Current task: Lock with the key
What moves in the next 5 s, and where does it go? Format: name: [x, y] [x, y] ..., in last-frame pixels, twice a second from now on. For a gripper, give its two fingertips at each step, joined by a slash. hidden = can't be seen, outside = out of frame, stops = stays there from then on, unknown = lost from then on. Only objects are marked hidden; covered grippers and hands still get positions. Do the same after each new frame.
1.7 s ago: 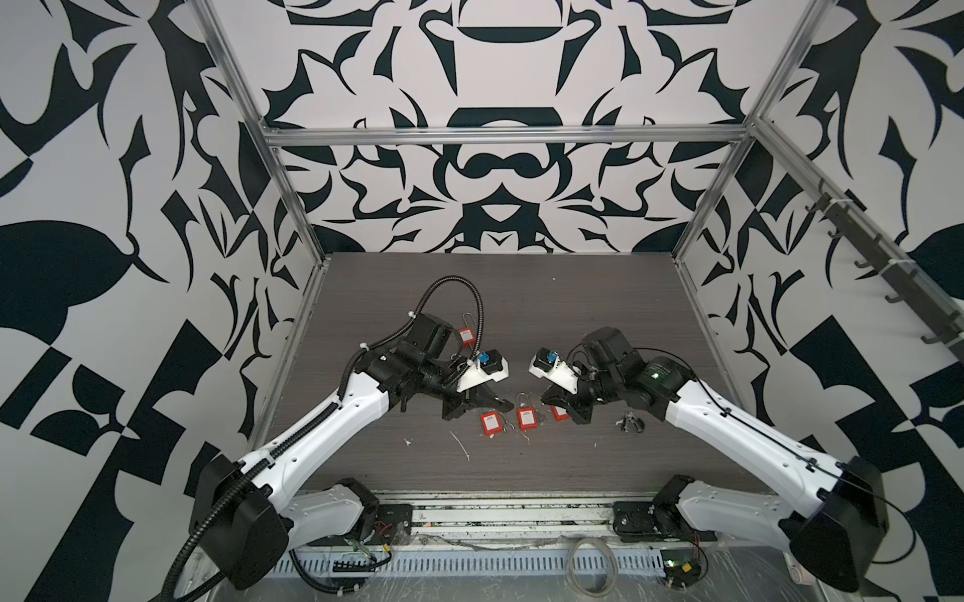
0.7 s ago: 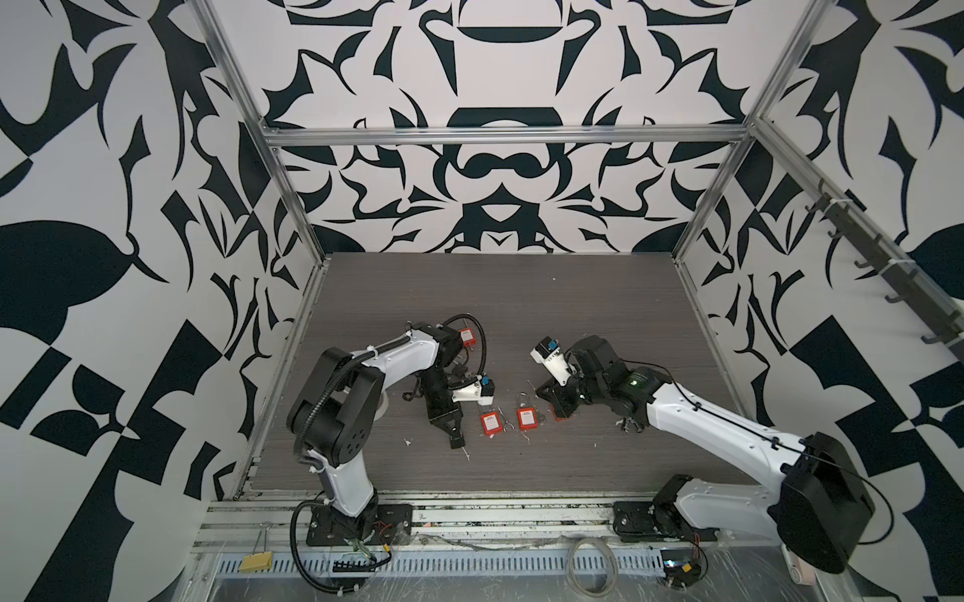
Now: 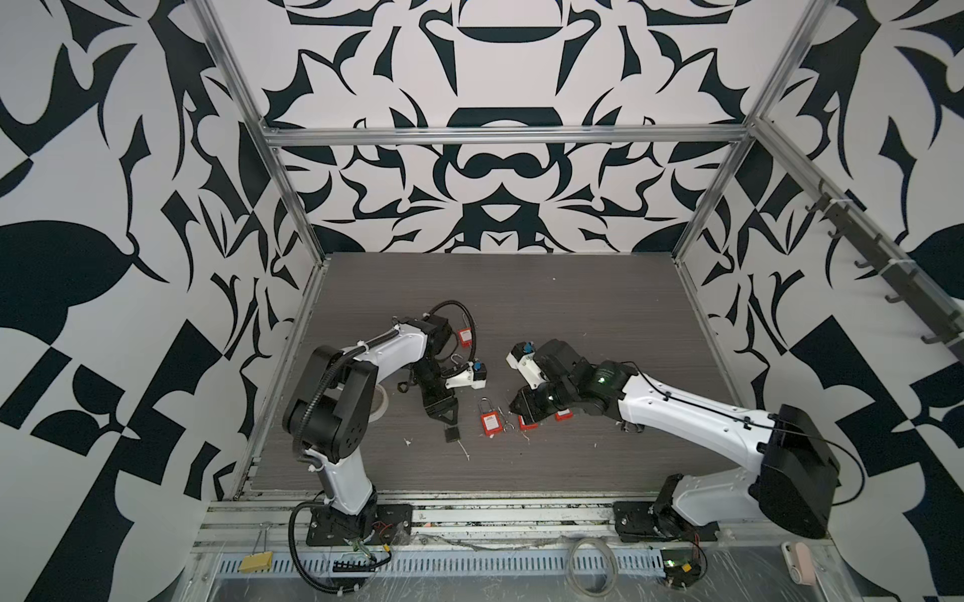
robot's left gripper: [450, 407]/[454, 423] [431, 346]/[445, 364] [429, 346]/[444, 362] [430, 350]/[446, 368] [433, 352]/[448, 370] [435, 353]/[449, 372] [435, 357]/[449, 375] [435, 358]/[449, 376] [429, 355]/[446, 363] [410, 341]/[430, 345] [406, 340]/[428, 344]
robot's right gripper: [512, 408]/[512, 407] [473, 411]/[474, 411] [462, 425]/[462, 425] [460, 423]/[472, 423] [494, 414]/[506, 413] [501, 422]/[512, 421] [495, 421]/[505, 420] [490, 420]/[500, 418] [477, 382]/[494, 369] [461, 386]/[475, 369] [454, 379]/[464, 365]

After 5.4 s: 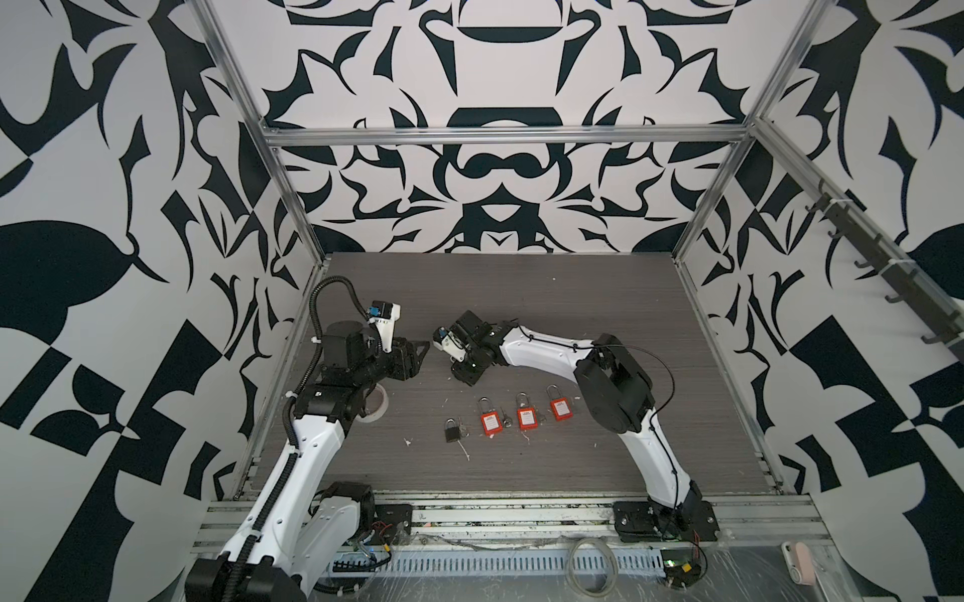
black padlock: [459, 369] [461, 370] [491, 367] [501, 386] [505, 398] [507, 402] stops
robot's left gripper: [406, 340]/[428, 344] [402, 338]/[425, 344] [423, 347]/[442, 358] [474, 372]/[478, 398] [491, 382]/[491, 405] [498, 393]/[497, 406] [499, 402]/[499, 405] stops
robot's right gripper: [456, 377]/[464, 367] [460, 380]/[466, 371] [493, 380]/[496, 367] [513, 401]/[513, 387] [516, 416]/[515, 402] [513, 418]/[512, 403] [514, 419]/[512, 401] [519, 409]/[517, 385] [517, 405]/[516, 389] [517, 413]/[516, 397] [516, 410]/[515, 404]

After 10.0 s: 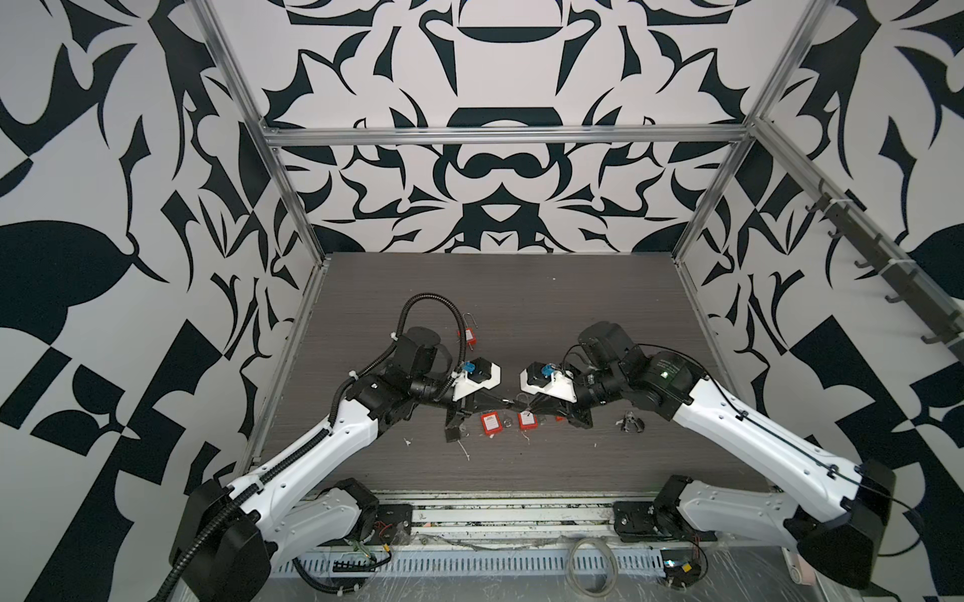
black padlock: [515, 403] [515, 403] [514, 402] [505, 398] [484, 396] [455, 400] [451, 400] stops
robot's left gripper: [506, 403]/[506, 405] [506, 402]/[505, 405] [505, 403]/[505, 405] [495, 399]/[495, 401] [476, 390]/[477, 392] [450, 397]/[450, 398] [444, 397]/[445, 398] [445, 394]/[446, 395] [441, 376]/[445, 388] [413, 319]/[432, 336] [404, 320]/[435, 335]
robot's right gripper: [532, 411]/[531, 406] [530, 408]/[529, 405] [529, 408]/[529, 407] [541, 406]/[541, 405] [547, 409]/[547, 408] [542, 409]/[542, 409] [533, 409]/[533, 408] [526, 410]/[526, 409] [515, 410]/[516, 410] [488, 392]/[489, 391] [465, 387]/[466, 387]

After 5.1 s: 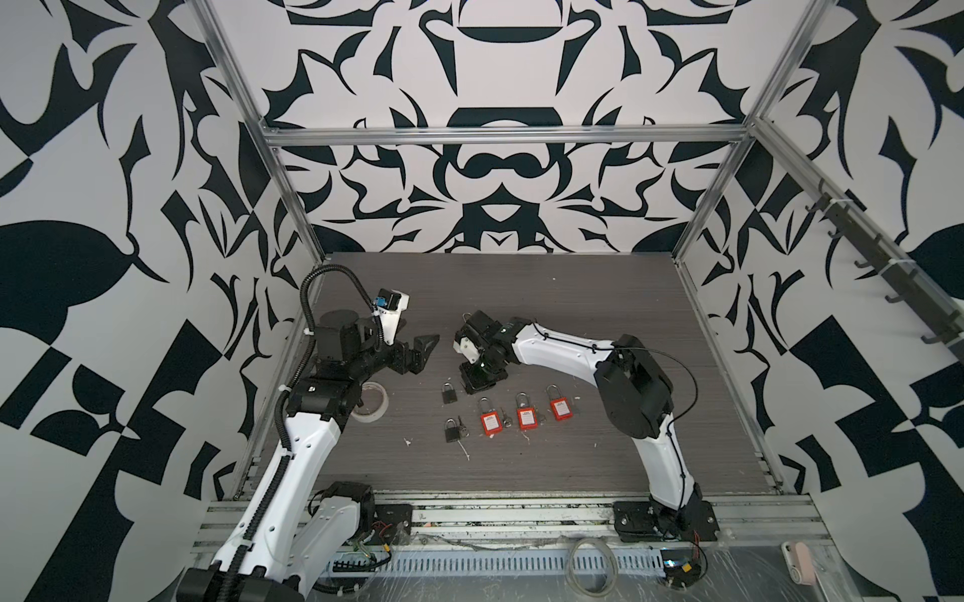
red padlock: hidden hidden [465, 334] hidden hidden [468, 337] [484, 358] [502, 383] [505, 391] [508, 396] [511, 399]
robot's left gripper: [406, 322]/[438, 337] [410, 328]/[441, 343] [410, 326]/[442, 341] [411, 325]/[442, 338] [412, 326]/[442, 338] [414, 328]/[443, 340] [435, 337]/[451, 355] [469, 364]/[475, 384] [474, 379]/[475, 387] [478, 390]/[478, 392] [482, 392]/[482, 394]
robot's right gripper: [467, 391]/[468, 390] [465, 392]/[473, 390] [459, 371]/[483, 360] [456, 339]/[480, 329] [457, 342]/[474, 335] [460, 342]/[472, 336] [496, 377]/[500, 361] [509, 397]/[510, 379] [511, 405]/[511, 387] [513, 410]/[513, 392] [523, 415]/[521, 383]

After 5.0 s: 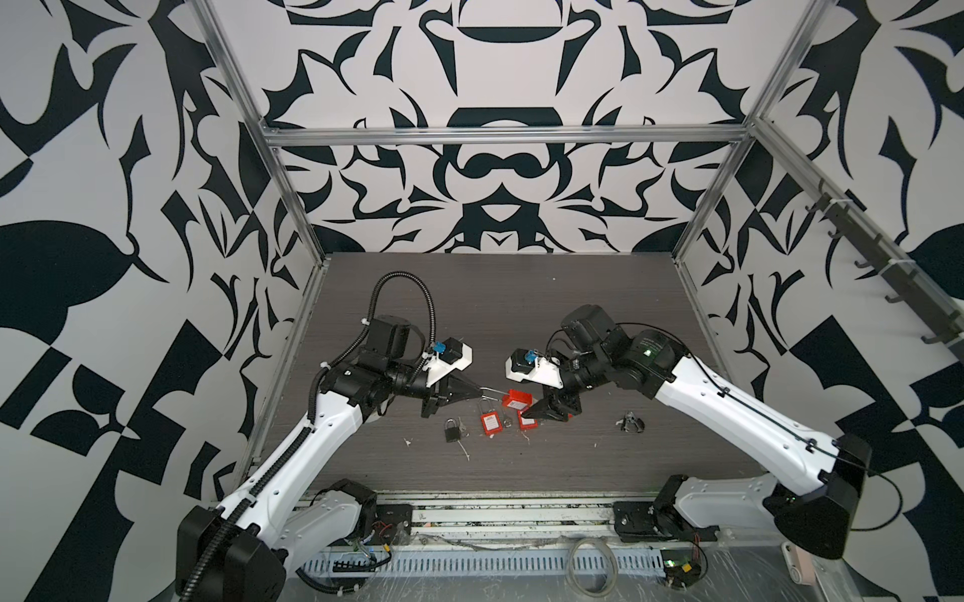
robot's left gripper: [482, 392]/[482, 394] [486, 398]/[486, 400] [499, 411]/[499, 413] [506, 409]/[506, 411] [499, 398]/[499, 400] [500, 401]/[500, 403] [503, 397]/[503, 399] [503, 400]/[503, 402] [502, 400]/[502, 402] [496, 391]/[496, 393] [490, 367]/[490, 369]
robot's right gripper: [523, 415]/[521, 383] [522, 412]/[520, 400] [525, 418]/[524, 409] [527, 418]/[525, 401] [558, 415]/[557, 391] [546, 419]/[545, 401] [542, 413]/[543, 393] [550, 421]/[549, 405] [544, 414]/[544, 413] [548, 411]/[548, 410] [558, 408]/[558, 407]

